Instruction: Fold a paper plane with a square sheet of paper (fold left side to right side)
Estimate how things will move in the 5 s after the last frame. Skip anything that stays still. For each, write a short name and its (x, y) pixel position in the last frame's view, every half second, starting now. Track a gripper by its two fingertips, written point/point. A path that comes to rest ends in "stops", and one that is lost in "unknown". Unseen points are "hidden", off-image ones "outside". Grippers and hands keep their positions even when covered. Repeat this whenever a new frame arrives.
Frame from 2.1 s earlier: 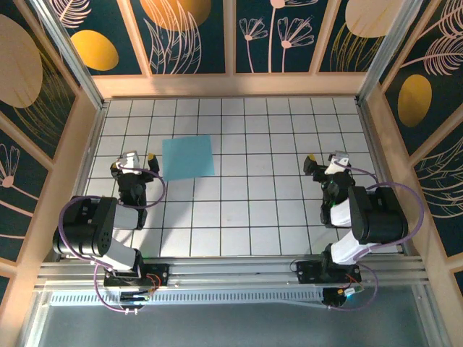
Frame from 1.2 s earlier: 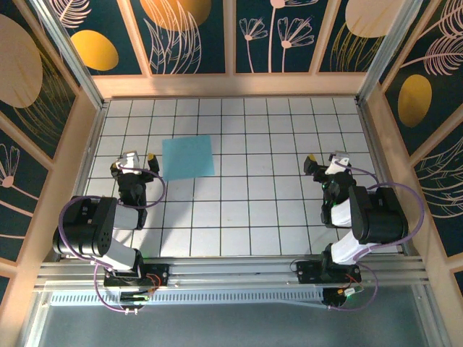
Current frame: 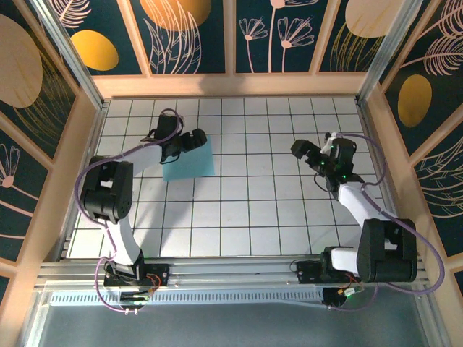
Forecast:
light blue paper sheet: (188, 157) (194, 160) (204, 165) (230, 179) (240, 184) (240, 184) (240, 183) (239, 183) (237, 181) (239, 177) (252, 155)
robot's left gripper: (184, 146)/(202, 138) (188, 158)/(204, 151) (206, 168)/(221, 162) (237, 185)/(252, 178) (236, 181)/(251, 172) (224, 195)/(233, 190) (224, 195)/(232, 191) (224, 195)/(232, 191) (225, 194)/(233, 190) (208, 179)/(218, 171) (198, 159)/(206, 155)
robot's right gripper: (294, 145)/(311, 156) (289, 144)/(307, 155) (290, 146)/(309, 157) (290, 148)/(309, 159) (277, 152)/(298, 159) (248, 165)/(271, 165) (240, 172)/(263, 170) (238, 176)/(259, 173) (240, 180)/(250, 178) (242, 178)/(247, 178) (254, 149)/(256, 150)

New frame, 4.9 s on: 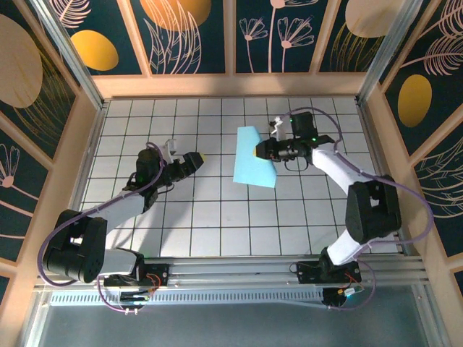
light blue paper sheet: (253, 157) (248, 149) (243, 149) (239, 151) (233, 177) (230, 184) (230, 184) (234, 184) (237, 181) stops
robot's left gripper: (194, 164)/(204, 157) (208, 143)/(213, 145) (222, 139)/(224, 143) (221, 146)/(221, 146) (215, 177)/(215, 177) (210, 182)/(210, 182) (210, 181)/(210, 181) (214, 177)/(223, 173) (229, 177)/(237, 174) (234, 176)/(235, 176) (235, 176)/(235, 176)
robot's right gripper: (253, 154)/(256, 155) (250, 146)/(250, 146) (240, 148)/(240, 147) (246, 143)/(249, 142) (253, 150)/(262, 151) (249, 170)/(251, 171) (251, 179)/(252, 179) (251, 179)/(252, 180) (250, 179)/(251, 179) (249, 179)/(251, 179) (245, 169)/(251, 172)

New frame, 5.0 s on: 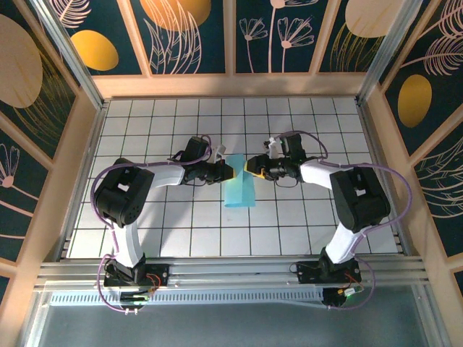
robot's left gripper: (235, 176)/(235, 176) (235, 177)/(235, 177) (226, 171)/(233, 169) (223, 182)/(233, 180) stops
robot's right gripper: (245, 169)/(252, 172) (239, 175)/(242, 176) (246, 175)/(246, 175) (249, 177)/(249, 177) (250, 178)/(253, 179) (264, 167)/(270, 169) stops

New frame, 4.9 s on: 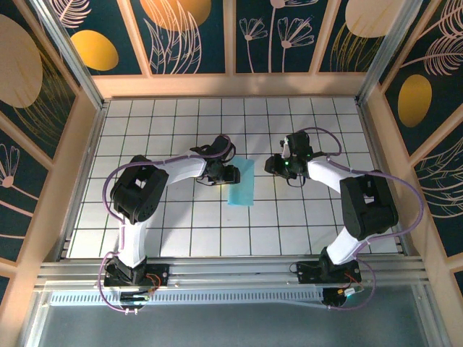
robot's left gripper: (225, 182)/(236, 182) (225, 183)/(236, 182) (225, 183)/(236, 182) (225, 183)/(236, 182) (225, 183)/(236, 182) (225, 183)/(236, 182) (225, 182)/(236, 182) (224, 178)/(236, 177) (236, 177)/(236, 177) (228, 182)/(228, 182) (222, 179)/(222, 179)
robot's right gripper: (267, 168)/(273, 171) (266, 169)/(273, 171) (265, 170)/(271, 172) (263, 170)/(270, 173) (255, 174)/(258, 175) (249, 183)/(249, 183) stops

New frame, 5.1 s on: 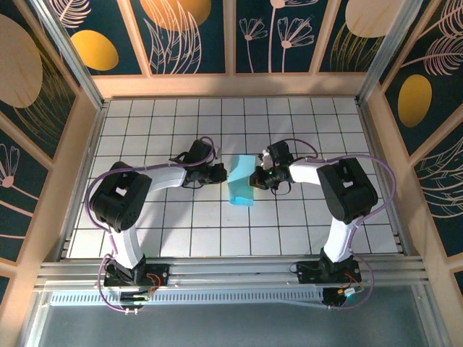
robot's left gripper: (225, 177)/(225, 177) (237, 183)/(237, 183) (236, 184)/(236, 184) (235, 184)/(235, 184) (235, 184)/(235, 184) (235, 185)/(235, 185) (232, 193)/(232, 193) (228, 202)/(228, 202) (225, 209)/(226, 209) (230, 187)/(230, 187) (231, 194)/(231, 194)
robot's right gripper: (250, 186)/(250, 186) (250, 186)/(250, 186) (250, 185)/(250, 185) (248, 181)/(248, 181) (236, 173)/(236, 173) (237, 176)/(238, 176) stops

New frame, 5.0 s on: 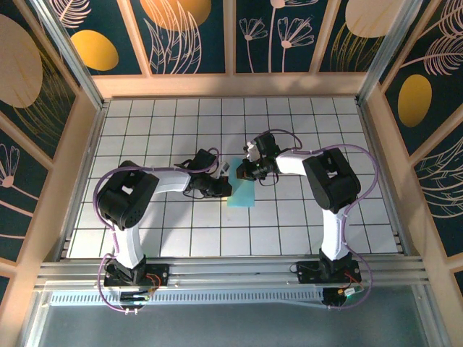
robot's left gripper: (231, 194)/(231, 194) (233, 195)/(233, 195) (237, 196)/(237, 196) (238, 188)/(238, 188) (237, 183)/(237, 183) (234, 179)/(234, 179) (232, 172)/(232, 171) (226, 174)/(226, 174) (238, 171)/(239, 171) (238, 169)/(238, 169) (235, 163)/(235, 163)
robot's right gripper: (237, 177)/(237, 177) (240, 171)/(243, 171) (245, 195)/(245, 195) stops

